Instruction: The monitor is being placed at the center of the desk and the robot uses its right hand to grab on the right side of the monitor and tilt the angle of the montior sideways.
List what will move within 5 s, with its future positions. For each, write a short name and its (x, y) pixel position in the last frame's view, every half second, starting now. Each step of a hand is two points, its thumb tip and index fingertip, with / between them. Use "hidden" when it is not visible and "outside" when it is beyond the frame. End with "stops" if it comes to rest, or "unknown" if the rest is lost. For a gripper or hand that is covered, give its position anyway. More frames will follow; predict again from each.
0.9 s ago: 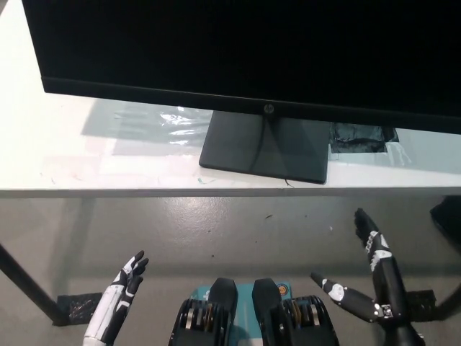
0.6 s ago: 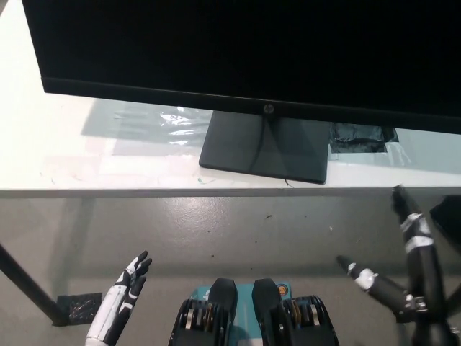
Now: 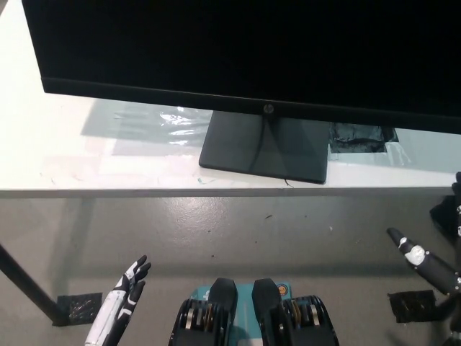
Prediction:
left robot hand: (143, 282)/(150, 264) (142, 287)/(149, 269) (142, 289)/(149, 271) (140, 293)/(147, 275) (138, 293)/(144, 275) (136, 293)/(142, 275) stops
right robot hand: (389, 230)/(460, 174) (424, 213)/(460, 164) outside outside outside (441, 139)/(460, 118) (429, 142)/(460, 122) (430, 140)/(460, 121) (442, 133)/(460, 115) (430, 158)/(456, 142) (427, 152)/(454, 137)

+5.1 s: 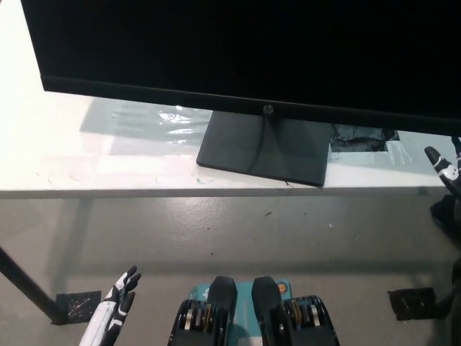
left robot hand: (133, 293)/(140, 275) (133, 293)/(140, 275) (133, 293)/(140, 275) (133, 293)/(140, 275) (134, 293)/(141, 275) (135, 293)/(141, 275) (135, 293)/(141, 275) (135, 292)/(141, 275) (135, 291)/(142, 272) (141, 294)/(146, 273) (142, 295)/(147, 273)
right robot hand: (427, 149)/(454, 133) (434, 120)/(460, 105) (431, 104)/(460, 88) (426, 92)/(460, 77) (422, 84)/(454, 70) (413, 106)/(445, 92) (425, 164)/(459, 138) (425, 232)/(454, 189) (346, 321)/(409, 229) (321, 315)/(365, 242) (320, 315)/(362, 248)

